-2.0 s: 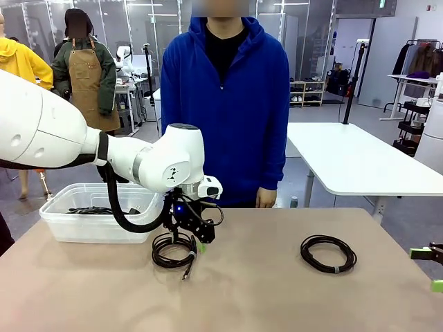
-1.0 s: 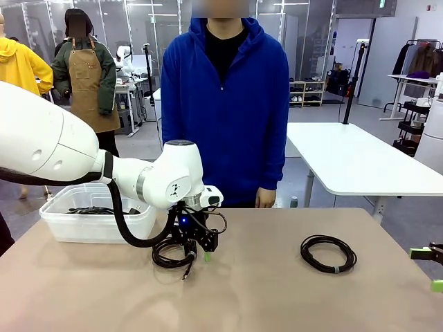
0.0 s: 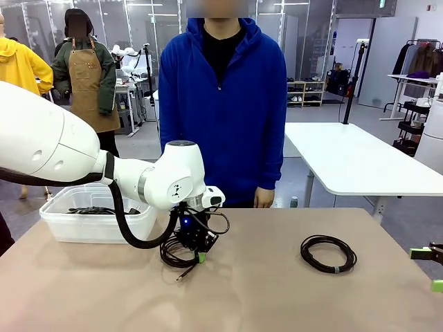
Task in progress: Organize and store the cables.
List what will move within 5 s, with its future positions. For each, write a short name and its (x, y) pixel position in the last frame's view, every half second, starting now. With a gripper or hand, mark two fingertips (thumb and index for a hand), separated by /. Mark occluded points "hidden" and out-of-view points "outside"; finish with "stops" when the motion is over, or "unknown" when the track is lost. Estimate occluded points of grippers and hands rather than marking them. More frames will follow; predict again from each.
coiled black cable: (180, 252) (182, 252) (179, 247) (172, 198) (170, 191) (138, 176) (104, 167) (95, 180) (89, 192) (99, 203) (99, 203)
robot's left gripper: (203, 260)/(199, 259) (205, 260)/(201, 259) (202, 254)/(198, 253) (195, 203)/(192, 202) (193, 194)/(190, 193) (178, 182)/(174, 181) (107, 171)/(104, 170) (110, 190)/(106, 189) (115, 193)/(98, 190) (119, 189)/(94, 186) (120, 183)/(93, 181)

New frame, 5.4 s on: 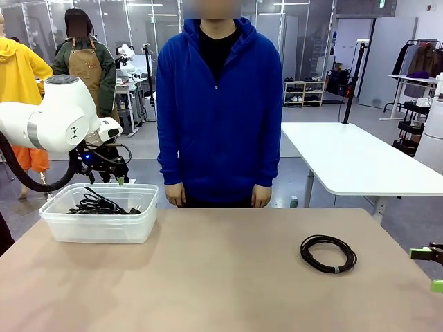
hand on the left: (184, 202)/(180, 206) (182, 201)/(178, 205) (176, 202)/(172, 206) (176, 202)/(172, 206) (185, 203)/(181, 207) (196, 203)/(192, 207) (196, 203)/(192, 207) (193, 203)/(190, 207) stops
hand on the right: (253, 205)/(257, 207) (249, 205)/(253, 207) (244, 205)/(248, 207) (244, 205)/(248, 207) (254, 205)/(258, 207) (265, 205)/(269, 207) (264, 206)/(268, 209) (262, 206)/(266, 208) (260, 204)/(264, 208) stops
robot's left gripper: (120, 183)/(93, 181) (120, 183)/(93, 181) (120, 183)/(93, 181) (120, 183)/(94, 181) (102, 179)/(75, 177) (60, 202)/(40, 194) (10, 232)/(2, 220) (5, 233)/outside outside stops
robot's right gripper: (410, 256)/(432, 285) (410, 256)/(432, 285) (410, 256)/(432, 285) (410, 256)/(432, 285) (410, 256)/(431, 285) (410, 256)/(431, 285) (410, 256)/(431, 285) (410, 256)/(431, 285) (410, 256)/(431, 285) (410, 258)/(432, 288) (368, 263)/(390, 297)

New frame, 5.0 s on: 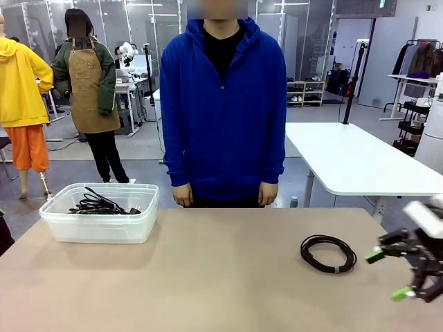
coiled black cable: (328, 254) (328, 254) (328, 254) (328, 254) (328, 254) (328, 254) (327, 253) (327, 252) (325, 248) (320, 240) (316, 232)
hand on the left: (192, 202)/(188, 206) (189, 202)/(186, 206) (187, 202)/(183, 207) stops
hand on the right: (260, 202)/(263, 205) (257, 203)/(261, 206) (254, 204)/(258, 207) stops
robot's right gripper: (368, 263)/(390, 297) (332, 261)/(352, 293) (338, 263)/(357, 294) (341, 260)/(356, 290) (338, 261)/(350, 288) (335, 262)/(343, 279) (338, 268)/(342, 278) (338, 271)/(340, 275) (338, 255)/(339, 259) (340, 251)/(342, 254) (339, 250)/(340, 253)

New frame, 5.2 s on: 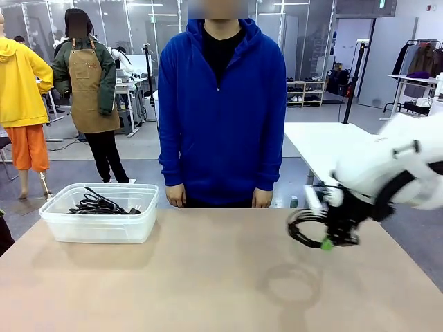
coiled black cable: (314, 228) (221, 225) (208, 248) (203, 261) (204, 264) stops
robot's left gripper: outside outside outside outside outside (10, 235)/(21, 211) (89, 239)/(98, 218) (166, 255)/(173, 231) (172, 261)/(178, 237) (176, 265)/(182, 240) (202, 283)/(208, 257)
robot's right gripper: (326, 246)/(327, 249) (227, 240)/(227, 243) (211, 262)/(211, 265) (206, 269)/(205, 281) (207, 258)/(207, 273) (242, 209)/(239, 231) (329, 197)/(331, 225) (407, 215)/(410, 240) (414, 233)/(417, 256) stops

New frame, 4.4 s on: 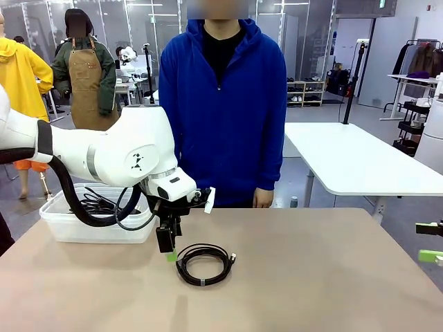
coiled black cable: (204, 264) (204, 264) (204, 264) (204, 264) (204, 264) (204, 256) (204, 243) (204, 231) (202, 220) (175, 192) (122, 175)
robot's left gripper: (174, 261)/(180, 237) (200, 281)/(205, 254) (206, 286)/(209, 260) (204, 297)/(206, 271) (206, 296)/(206, 285) (204, 293)/(204, 283) (205, 284)/(205, 281) (197, 231)/(198, 229) (197, 236)/(199, 233) (176, 213)/(177, 210) (117, 191)/(119, 189)

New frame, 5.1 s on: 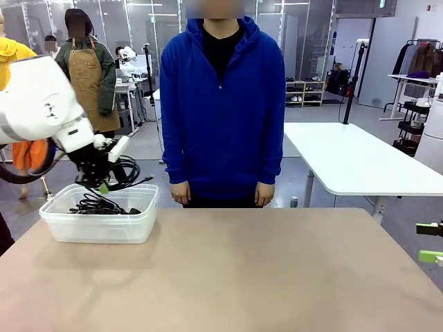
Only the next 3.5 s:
coiled black cable: (111, 173) (106, 185) (111, 201) (114, 206) stops
hand on the left: (190, 200)/(186, 204) (190, 200)/(186, 204) (186, 201)/(182, 205) (179, 201)/(176, 206) (175, 202)/(171, 207) (176, 203)/(172, 207) (179, 203)/(176, 207) (182, 203)/(179, 207)
hand on the right: (255, 201)/(260, 205) (256, 202)/(260, 206) (252, 204)/(256, 207) (247, 205)/(251, 208) (243, 206)/(247, 209) (244, 206)/(249, 209) (248, 207)/(252, 209) (251, 207)/(255, 210)
robot's left gripper: (107, 192)/(109, 189) (102, 200)/(103, 197) (107, 221)/(110, 214) (107, 217)/(112, 206) (106, 206)/(111, 191) stops

